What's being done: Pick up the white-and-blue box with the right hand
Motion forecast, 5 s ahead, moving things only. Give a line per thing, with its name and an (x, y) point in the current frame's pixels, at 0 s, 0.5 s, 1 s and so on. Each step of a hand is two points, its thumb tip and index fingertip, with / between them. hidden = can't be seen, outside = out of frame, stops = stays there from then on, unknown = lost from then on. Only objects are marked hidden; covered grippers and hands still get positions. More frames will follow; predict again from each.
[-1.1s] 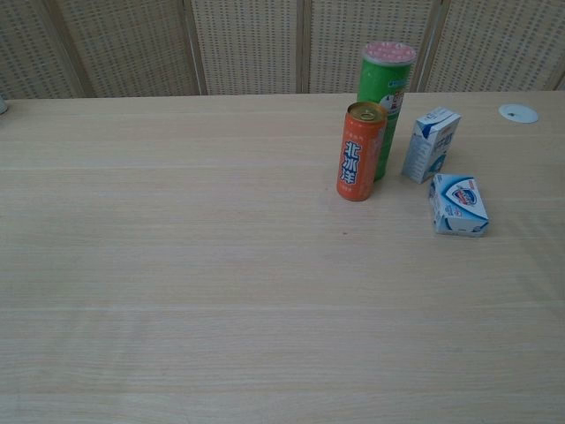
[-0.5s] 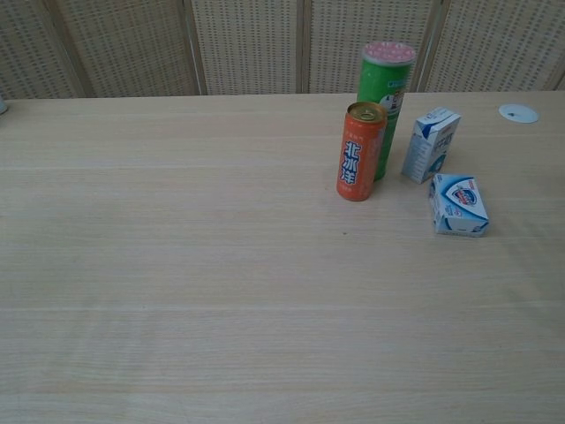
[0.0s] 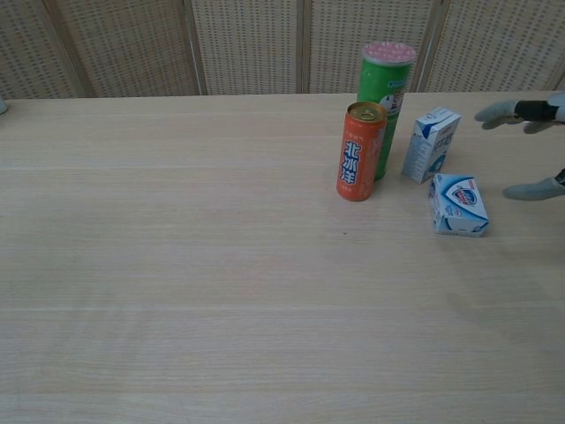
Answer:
white-and-blue soap box: (458, 205) (458, 205) (458, 205) (458, 205) (459, 206) (474, 210) (483, 212) stops
right robot hand: (504, 192)/(476, 117) (441, 214)/(411, 142) (421, 221)/(395, 155) (409, 223)/(385, 163) (427, 215)/(405, 157) (462, 210)/(440, 155) (482, 209)/(451, 148) (494, 216)/(448, 158) (503, 225)/(456, 170) (493, 228)/(451, 179) (492, 221)/(461, 190)

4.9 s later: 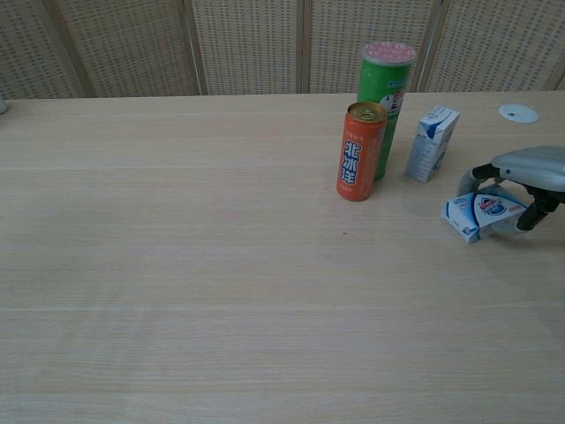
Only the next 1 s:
white-and-blue soap box: (484, 213) (494, 192) (526, 66)
right robot hand: (490, 226)/(459, 194) (501, 202)/(469, 171) (526, 84)/(511, 42)

